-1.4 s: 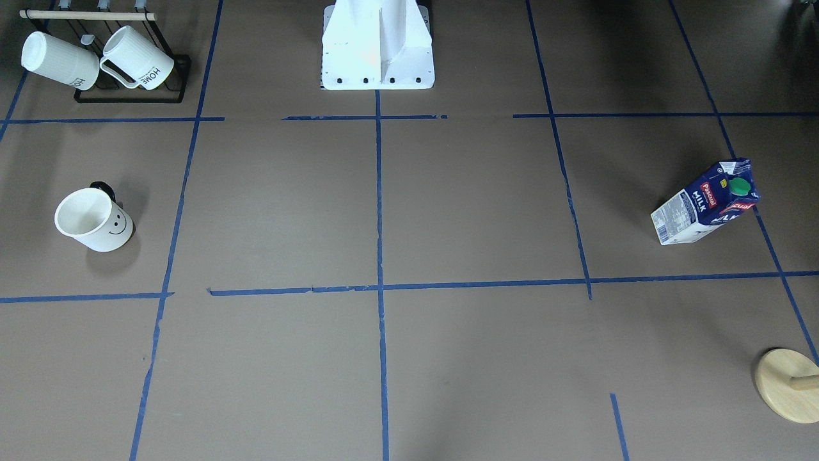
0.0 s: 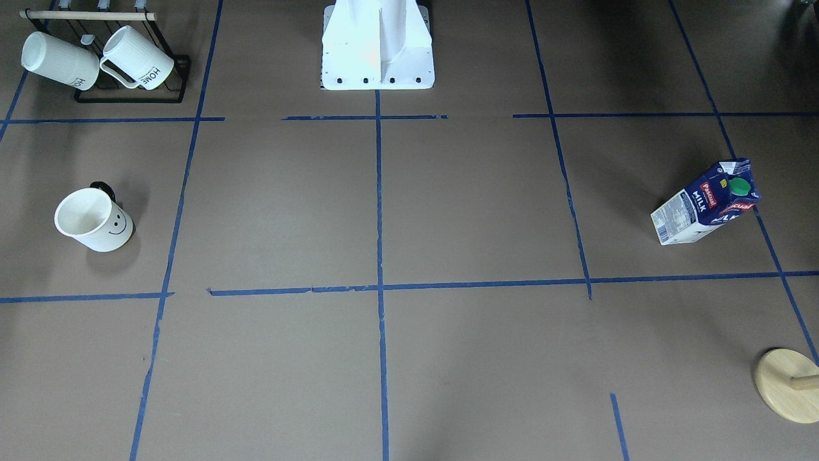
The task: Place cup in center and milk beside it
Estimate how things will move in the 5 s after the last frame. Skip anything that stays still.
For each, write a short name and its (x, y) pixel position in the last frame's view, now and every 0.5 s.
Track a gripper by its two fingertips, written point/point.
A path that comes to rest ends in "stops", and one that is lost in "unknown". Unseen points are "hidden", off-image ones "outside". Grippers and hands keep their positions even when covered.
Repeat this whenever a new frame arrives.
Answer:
white smiley mug with black handle: (95, 219) (95, 219) (95, 219) (95, 219) (97, 218) (98, 217) (149, 223) (223, 232) (307, 237) (342, 240) (348, 240)
robot's right gripper: outside (28, 189)/outside (66, 211)/(12, 227) (89, 215)/(38, 231) (91, 220)/(48, 234) (76, 229)/(72, 230) (100, 234)/(97, 235) (200, 238)/(197, 238) (299, 242)/(296, 242) (328, 240)/(325, 240) (334, 241)/(331, 241)

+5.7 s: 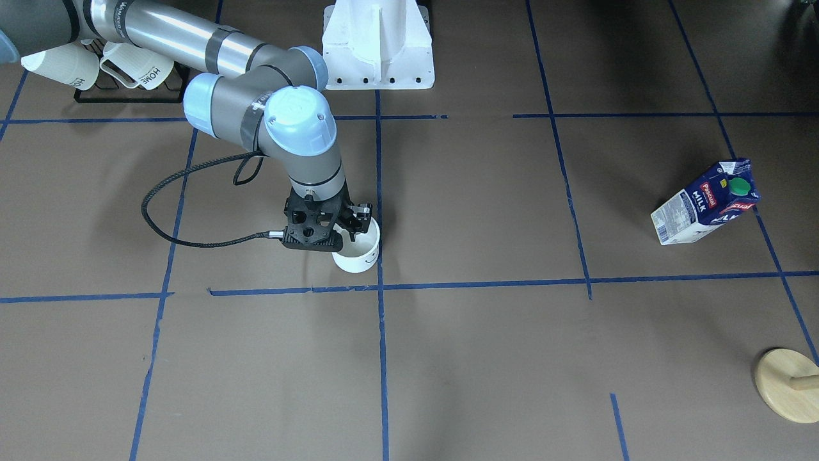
blue and white milk carton: (705, 204) (705, 204) (705, 204) (705, 204) (705, 204) (705, 204) (705, 204) (705, 204) (685, 204) (641, 206) (597, 207)
robot's left gripper: outside outside outside outside outside/(818, 152) (804, 168)/(754, 164) (766, 178)/(717, 177) (764, 181)/(715, 181) (747, 184)/(711, 183) (734, 186)/(712, 186) (666, 185)/(642, 184)
robot's right gripper: (350, 237)/(322, 235) (316, 233)/(263, 230) (165, 243)/(104, 251) outside outside outside stops

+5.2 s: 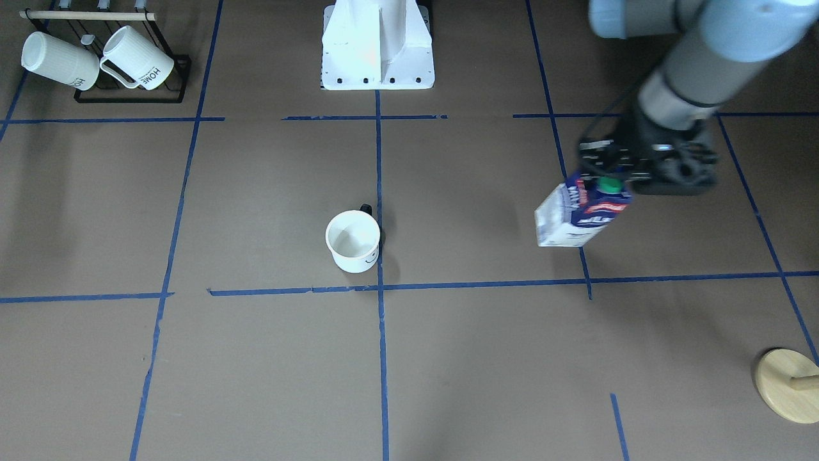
blue and white milk carton: (582, 207) (523, 212) (463, 217) (404, 222) stops
robot's left gripper: (610, 185)/(585, 184) (478, 196)/(454, 197) (421, 205)/(398, 206) (424, 210)/(388, 211) (442, 199)/(388, 200) (544, 184)/(487, 178) (720, 176)/(662, 162) outside/(779, 128) outside/(800, 106) outside/(816, 109) outside

